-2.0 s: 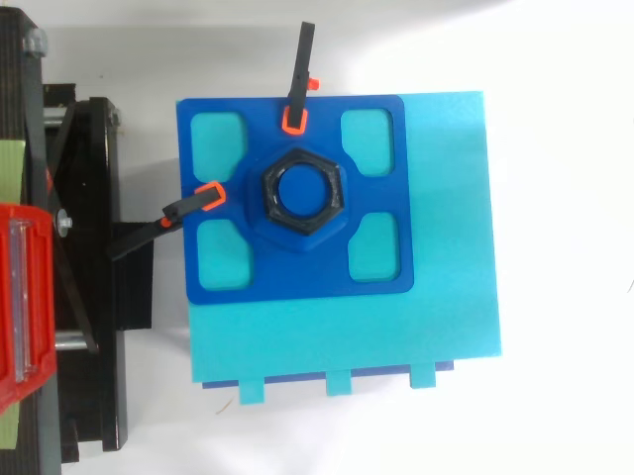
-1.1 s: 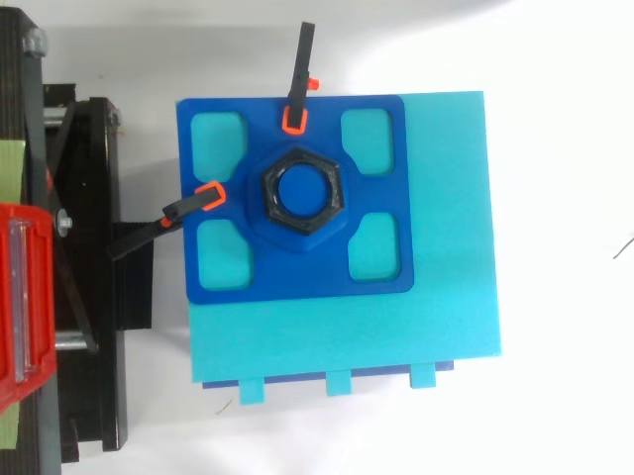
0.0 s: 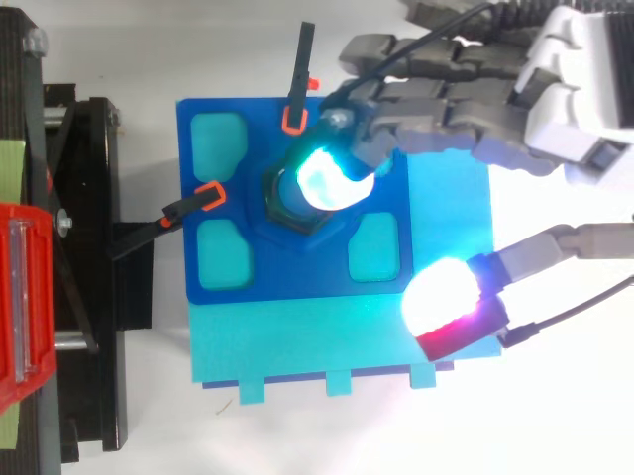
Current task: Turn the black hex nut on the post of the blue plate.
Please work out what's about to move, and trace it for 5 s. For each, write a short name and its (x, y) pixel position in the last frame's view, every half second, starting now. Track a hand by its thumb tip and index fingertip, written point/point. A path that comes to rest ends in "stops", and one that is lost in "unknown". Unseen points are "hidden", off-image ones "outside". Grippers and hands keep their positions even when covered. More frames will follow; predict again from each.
five-fingered robot hand: (416, 313)/(324, 189) (399, 331)/(302, 199) (350, 343)/(256, 215) (329, 340)/(239, 212) (326, 325)/(242, 197) (316, 348)/(231, 220) (305, 380)/(216, 253) (297, 397)/(205, 274) (284, 402)/(191, 284) (285, 376)/(194, 265) (294, 344)/(206, 236)

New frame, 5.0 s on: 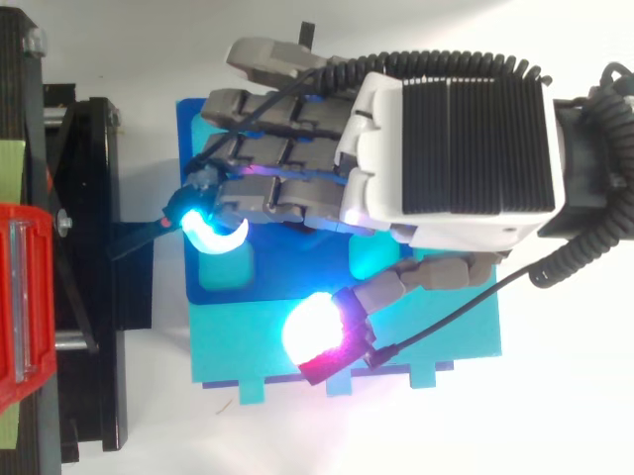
five-fingered robot hand: (294, 344)/(206, 236) (308, 310)/(230, 205) (314, 289)/(233, 184) (321, 269)/(234, 160) (328, 249)/(236, 136) (320, 288)/(220, 157) (318, 330)/(213, 193) (329, 325)/(220, 200) (339, 293)/(231, 191) (344, 282)/(238, 181) (352, 261)/(247, 161)

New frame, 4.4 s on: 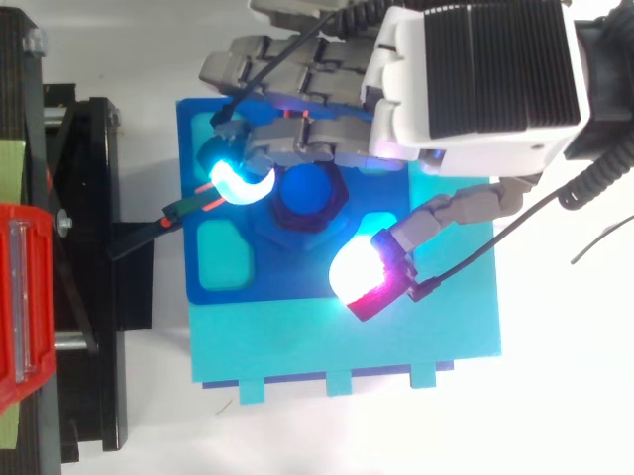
five-fingered robot hand: (342, 286)/(236, 185) (351, 265)/(245, 165) (359, 245)/(254, 145) (360, 239)/(249, 136) (337, 278)/(227, 175) (325, 305)/(218, 203) (330, 313)/(227, 214) (343, 287)/(239, 190) (359, 252)/(251, 159) (364, 244)/(251, 149) (353, 274)/(232, 172)

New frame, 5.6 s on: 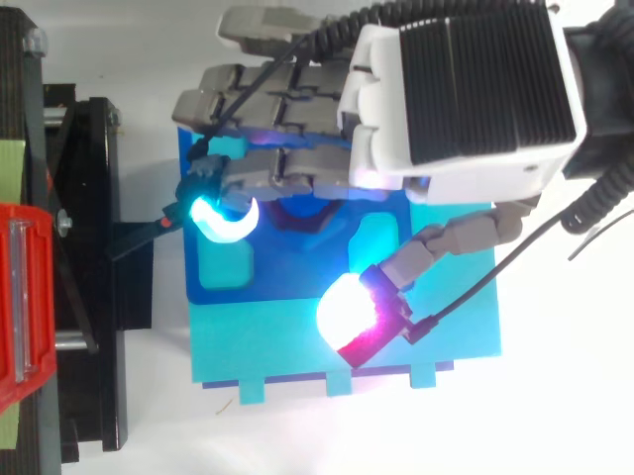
five-fingered robot hand: (331, 330)/(217, 224) (340, 315)/(229, 212) (350, 301)/(242, 201) (359, 272)/(247, 174) (371, 243)/(262, 145) (360, 264)/(244, 162) (352, 292)/(232, 189) (347, 333)/(228, 232) (347, 346)/(231, 247) (351, 339)/(236, 243) (353, 321)/(241, 225)

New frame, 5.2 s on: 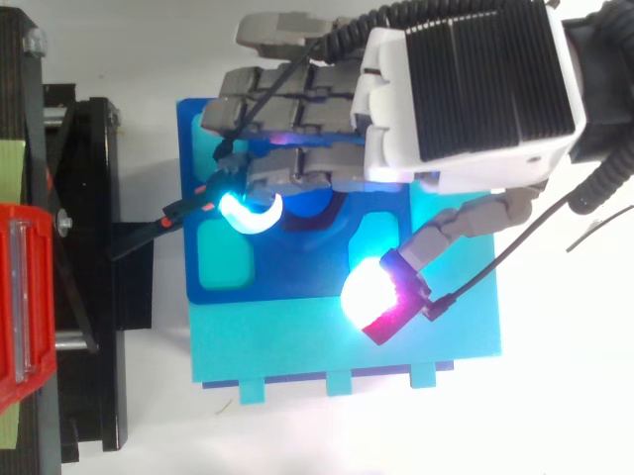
five-fingered robot hand: (355, 311)/(244, 215) (359, 292)/(246, 197) (362, 275)/(248, 178) (366, 257)/(250, 159) (361, 266)/(239, 164) (338, 305)/(217, 205) (332, 310)/(216, 214) (341, 298)/(227, 204) (350, 286)/(238, 195) (367, 257)/(248, 167) (375, 247)/(252, 160)

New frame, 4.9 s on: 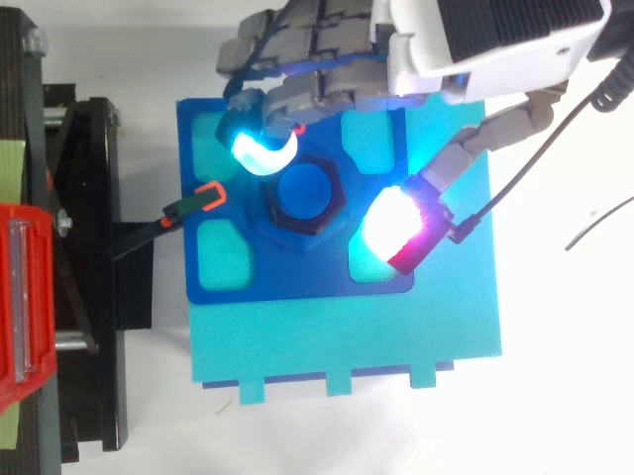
five-fingered robot hand: (378, 242)/(257, 156) (362, 266)/(235, 174) (336, 310)/(220, 210) (338, 305)/(224, 205) (347, 287)/(233, 188) (357, 270)/(242, 172) (360, 240)/(253, 142) (341, 267)/(229, 162) (318, 330)/(206, 218) (310, 352)/(200, 243) (307, 355)/(199, 247)

